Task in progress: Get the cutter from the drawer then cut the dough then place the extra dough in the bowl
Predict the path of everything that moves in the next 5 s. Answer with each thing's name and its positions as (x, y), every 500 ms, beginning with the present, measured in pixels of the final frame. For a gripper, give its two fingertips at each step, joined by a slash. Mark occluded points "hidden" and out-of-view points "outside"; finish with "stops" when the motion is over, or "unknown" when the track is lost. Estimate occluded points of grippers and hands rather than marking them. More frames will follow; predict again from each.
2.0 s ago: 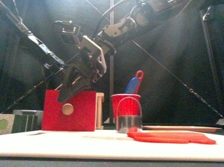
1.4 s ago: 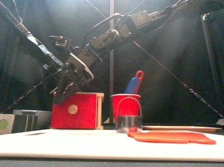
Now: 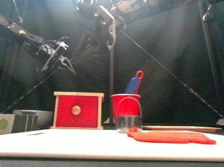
round metal cutter with handle: (129, 117) (129, 117) (129, 117) (129, 117) (129, 117) (129, 117) (129, 117) (133, 111) (138, 105) (142, 98) (159, 95)
left gripper: (76, 75)/(73, 74) (82, 77)/(80, 78) (93, 83)/(91, 86) (116, 103)/(113, 107) (121, 107)/(117, 111) (121, 112)/(118, 115) (121, 113)/(118, 115) (120, 106)/(117, 110) (120, 96)/(117, 102) (119, 87)/(116, 95) (117, 85)/(114, 94)
right gripper: (69, 62)/(72, 64) (112, 77)/(115, 80) (144, 92)/(147, 95) (138, 104)/(141, 106) (135, 109)/(138, 110) (135, 112)/(138, 114) (135, 113)/(138, 114) (138, 107)/(141, 108) (142, 99)/(146, 101) (146, 91)/(151, 93) (161, 84)/(168, 87)

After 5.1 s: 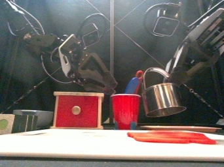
round metal cutter with handle: (163, 94) (164, 107) (168, 111) (168, 111) (168, 111) (168, 111) (168, 111) (168, 111) (168, 111) (168, 112) (167, 113)
left gripper: (117, 85)/(114, 94) (116, 90)/(113, 98) (115, 93)/(111, 101) (117, 91)/(113, 99) (119, 89)/(115, 97) (133, 86)/(127, 96) (149, 83)/(141, 94) (160, 96)/(151, 105) (165, 101)/(155, 109) (162, 106)/(155, 110) (161, 109)/(154, 113)
right gripper: (165, 83)/(172, 85) (165, 98)/(171, 100) (162, 106)/(175, 99) (164, 89)/(173, 86) (166, 71)/(171, 73) (170, 78)/(177, 76) (174, 92)/(186, 83) (170, 103)/(183, 97) (168, 107)/(180, 105) (171, 108)/(180, 107) (170, 109)/(176, 110)

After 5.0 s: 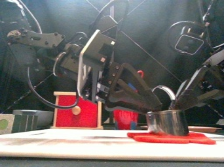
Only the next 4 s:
left gripper: (161, 109)/(154, 113) (162, 110)/(154, 114) (163, 111)/(155, 115) (163, 111)/(155, 115) (163, 111)/(154, 115) (163, 111)/(154, 114) (160, 109)/(152, 114) (160, 99)/(153, 105) (146, 117)/(140, 120)
right gripper: (170, 109)/(176, 110) (170, 111)/(176, 112) (171, 112)/(177, 113) (170, 112)/(176, 113) (169, 112)/(176, 113) (170, 112)/(179, 113) (177, 108)/(190, 101) (169, 104)/(183, 97) (158, 99)/(170, 91)

